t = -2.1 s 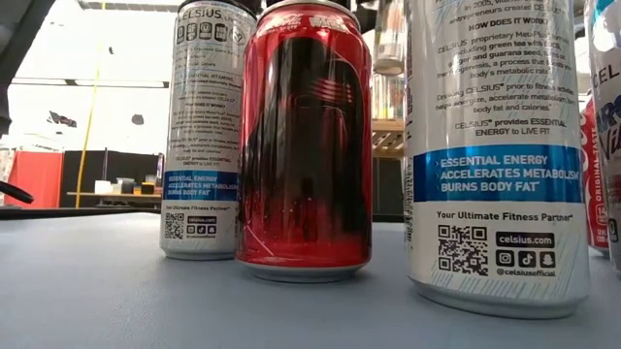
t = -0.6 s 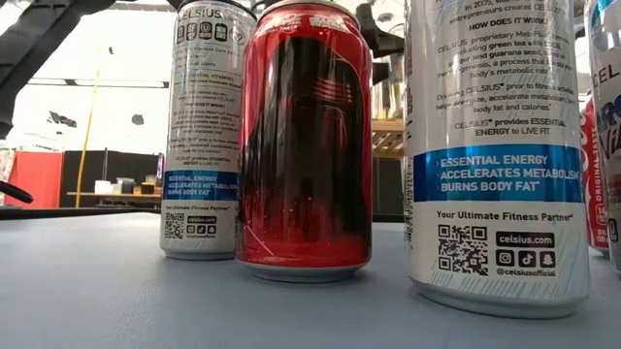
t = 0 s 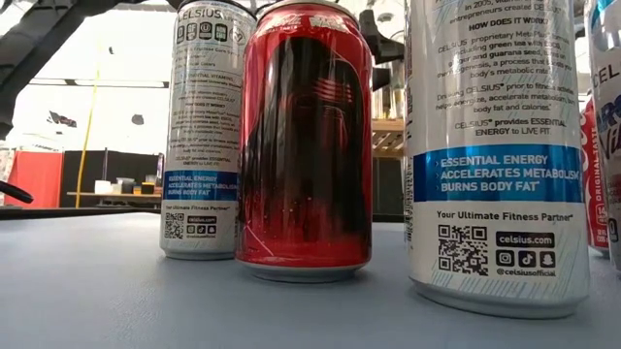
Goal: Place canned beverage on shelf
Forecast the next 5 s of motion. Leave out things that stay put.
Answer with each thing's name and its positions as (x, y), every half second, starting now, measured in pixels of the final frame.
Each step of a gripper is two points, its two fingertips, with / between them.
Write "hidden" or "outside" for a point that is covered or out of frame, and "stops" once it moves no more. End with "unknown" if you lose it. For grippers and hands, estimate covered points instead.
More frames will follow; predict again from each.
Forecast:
robot's left gripper: (407, 66)/(415, 47) (405, 71)/(414, 49) (407, 73)/(414, 48) (407, 77)/(412, 53) (405, 79)/(409, 54) (408, 83)/(416, 59) (407, 87)/(416, 60) (408, 88)/(417, 57) (406, 88)/(419, 59) (406, 84)/(421, 55) (409, 85)/(425, 58)

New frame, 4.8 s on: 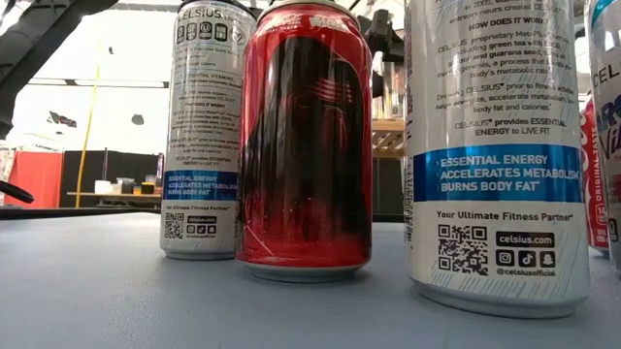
robot's right gripper: outside outside (395, 4)/(393, 9) (396, 29)/(392, 37) (394, 35)/(388, 44) (398, 45)/(391, 53) (401, 48)/(397, 53) (409, 53)/(405, 56) (410, 53)/(406, 57) (415, 50)/(411, 54) (415, 51)/(411, 55)

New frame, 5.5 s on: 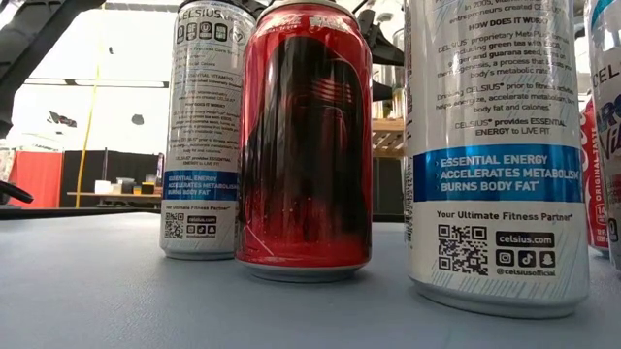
robot's left gripper: (407, 87)/(417, 56) (403, 95)/(414, 65) (392, 97)/(403, 66) (363, 73)/(368, 39) (341, 55)/(342, 19) (341, 61)/(346, 25) (336, 71)/(348, 38) (329, 77)/(342, 44) (325, 79)/(337, 46) stops
robot's right gripper: (414, 50)/(410, 54) (414, 52)/(412, 54) (430, 0)/(426, 8) (491, 1)/(475, 24) (525, 89)/(505, 102) (579, 160)/(547, 161) (543, 180)/(522, 180) (542, 209)/(513, 206) (550, 241)/(521, 233) (537, 214)/(519, 211) (585, 170)/(562, 169)

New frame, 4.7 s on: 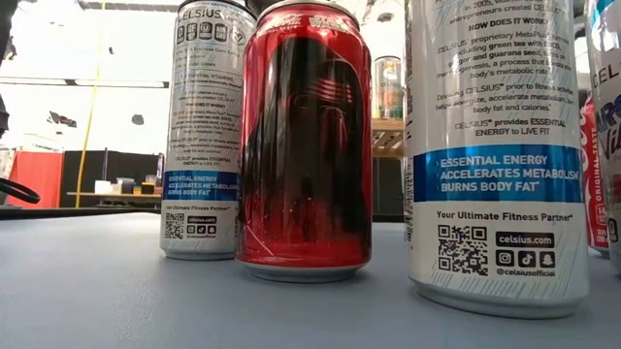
robot's left gripper: (321, 81)/(333, 48) (328, 76)/(339, 43) (353, 50)/(364, 2) outside outside outside outside outside outside outside outside
robot's right gripper: (545, 194)/(526, 192) (578, 126)/(555, 125) (527, 69)/(507, 56) (489, 26)/(475, 5) outside outside outside outside outside outside outside

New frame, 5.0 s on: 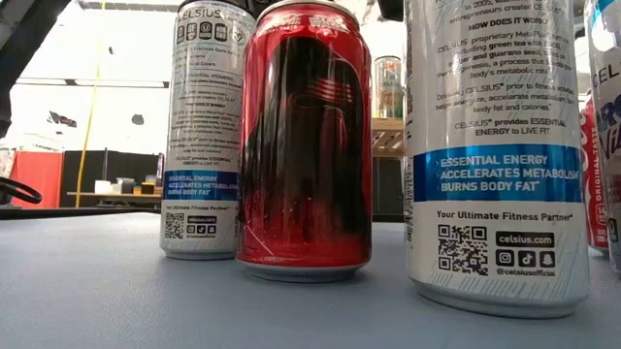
robot's left gripper: outside outside outside outside (381, 28)/(393, 13) outside outside outside outside outside outside

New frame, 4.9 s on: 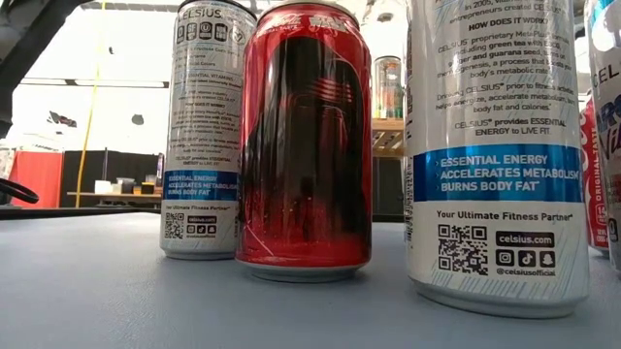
white can with yellow band: hidden hidden hidden hidden hidden hidden hidden (394, 8) (395, 41) (397, 73) (397, 73)
robot's left gripper: outside outside outside outside outside outside (324, 29)/outside (303, 39)/(297, 16) (315, 12)/outside (325, 9)/outside (335, 5)/outside
robot's right gripper: outside outside outside outside outside outside outside outside (401, 4)/(404, 12) (386, 49)/(394, 55) (391, 54)/(403, 61)

